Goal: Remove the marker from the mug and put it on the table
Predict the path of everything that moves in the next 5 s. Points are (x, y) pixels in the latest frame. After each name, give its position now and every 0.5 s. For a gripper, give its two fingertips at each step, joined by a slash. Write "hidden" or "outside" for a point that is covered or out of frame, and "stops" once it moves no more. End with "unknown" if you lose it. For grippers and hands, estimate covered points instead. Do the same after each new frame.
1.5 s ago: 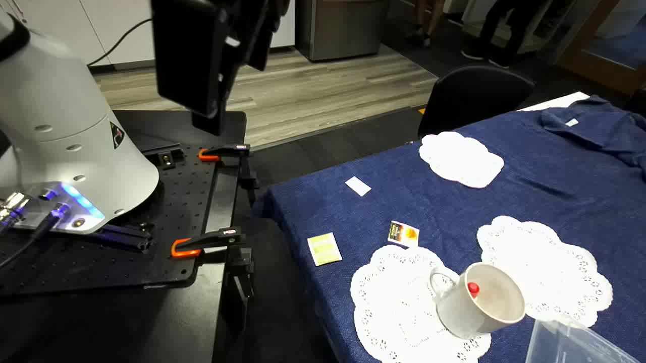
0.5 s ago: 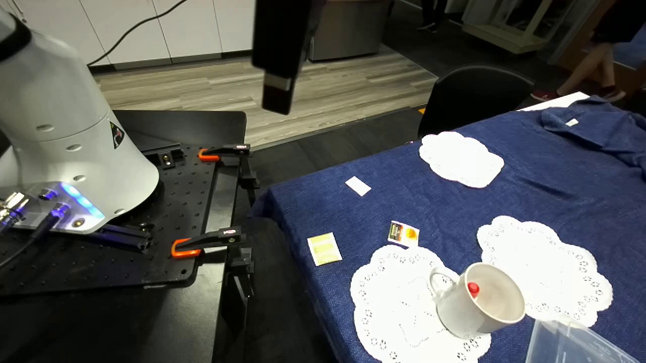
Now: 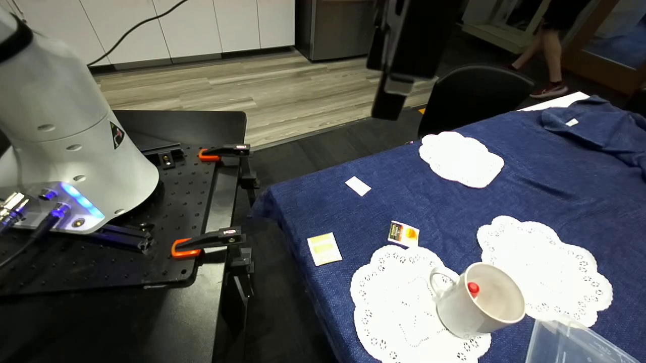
gripper: (393, 116)/(382, 70) (509, 145)/(470, 93) (538, 210)/(496, 150) (502, 260)/(472, 200) (495, 270)/(467, 210) (510, 274)/(479, 215) (516, 285)/(491, 239) (507, 293)/(489, 262) (504, 303)/(487, 274) (507, 313)/(480, 267) (514, 313)/(486, 267)

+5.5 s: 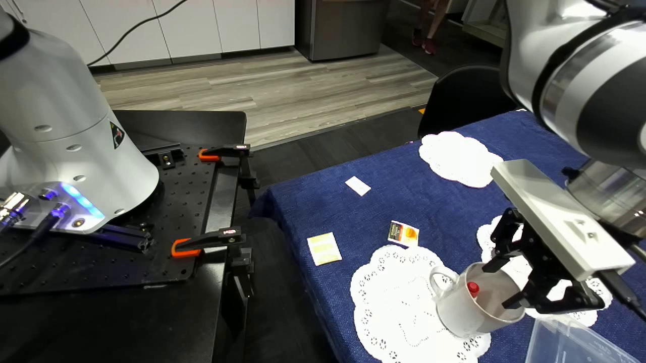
red marker: (468, 305) (468, 305) (468, 304) (467, 302) (469, 303) (479, 297) (496, 285) (509, 268) (510, 229) (510, 189) (517, 170)
gripper: (510, 305)/(490, 272) (494, 299)/(479, 272) (487, 305)/(473, 277) (486, 309)/(472, 282) (480, 303)/(474, 290) (479, 298)/(475, 288) (492, 293)/(488, 282) (531, 272)/(525, 261) (568, 220)/(559, 210) (532, 168)/(525, 161) (523, 166)/(516, 160)

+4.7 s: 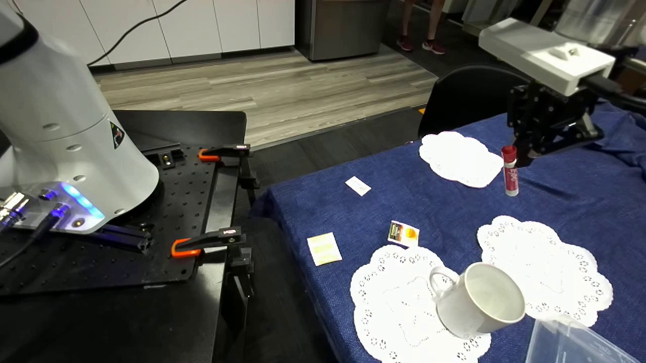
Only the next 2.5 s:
red marker: (511, 170) (523, 170) (508, 180) (487, 194) (460, 212) (448, 221)
gripper: (522, 165)/(515, 158) (532, 164)/(525, 158) (536, 160)/(530, 154) (494, 184)/(490, 179) (477, 203)/(472, 197) (492, 203)/(475, 183)

